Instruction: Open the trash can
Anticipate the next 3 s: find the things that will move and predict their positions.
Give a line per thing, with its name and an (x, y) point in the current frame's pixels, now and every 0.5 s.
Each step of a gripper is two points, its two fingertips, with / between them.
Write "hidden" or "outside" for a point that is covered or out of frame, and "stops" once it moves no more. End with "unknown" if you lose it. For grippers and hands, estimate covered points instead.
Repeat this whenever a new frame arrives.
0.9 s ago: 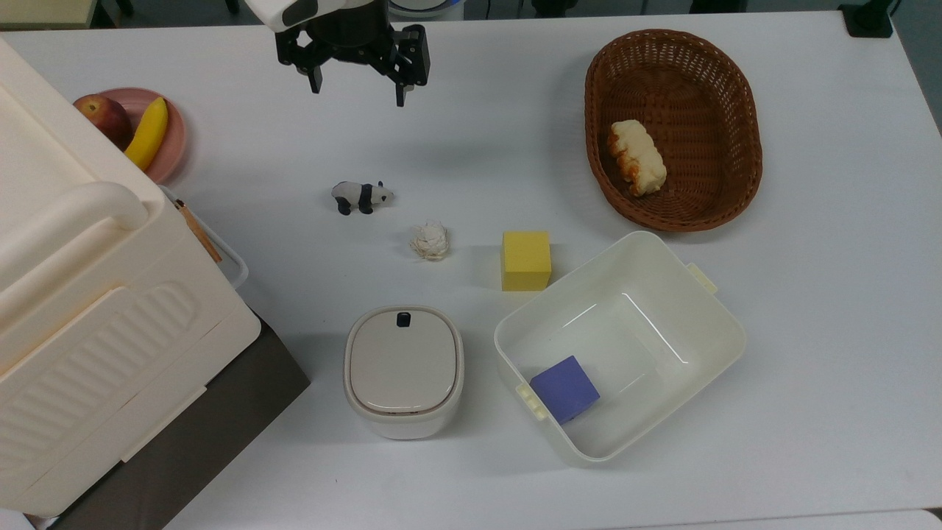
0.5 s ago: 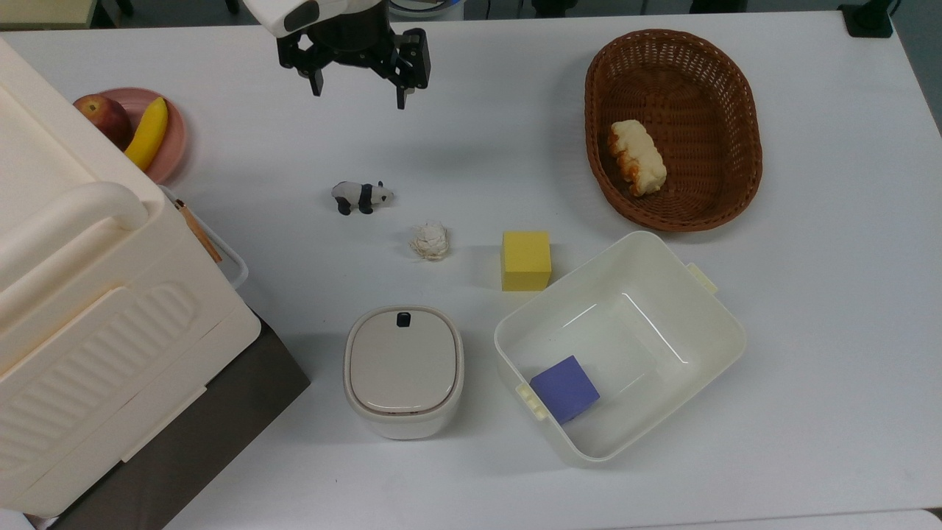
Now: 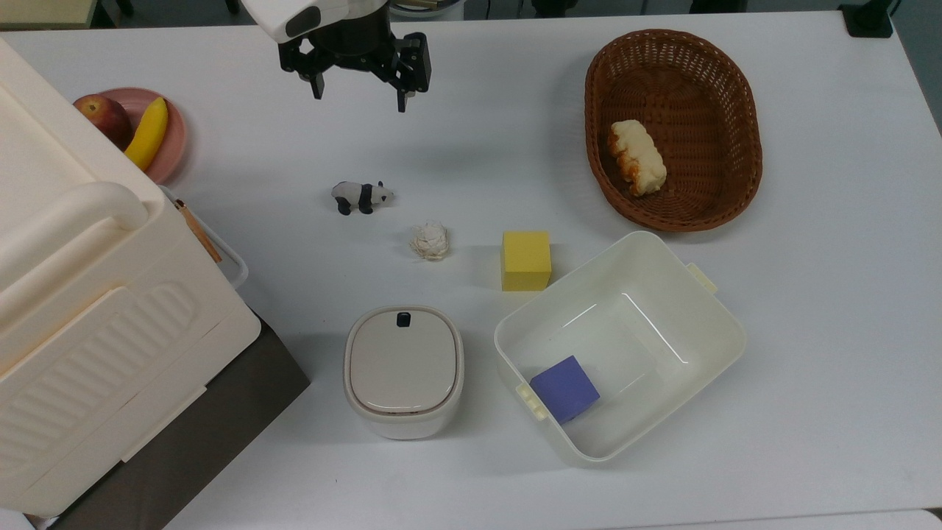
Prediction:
gripper: (324, 94)/(400, 106) (325, 110)/(401, 121) (334, 135)/(404, 143) (366, 226)/(384, 227) (400, 318)/(419, 319) (413, 342)/(431, 342) (407, 333)/(427, 333)

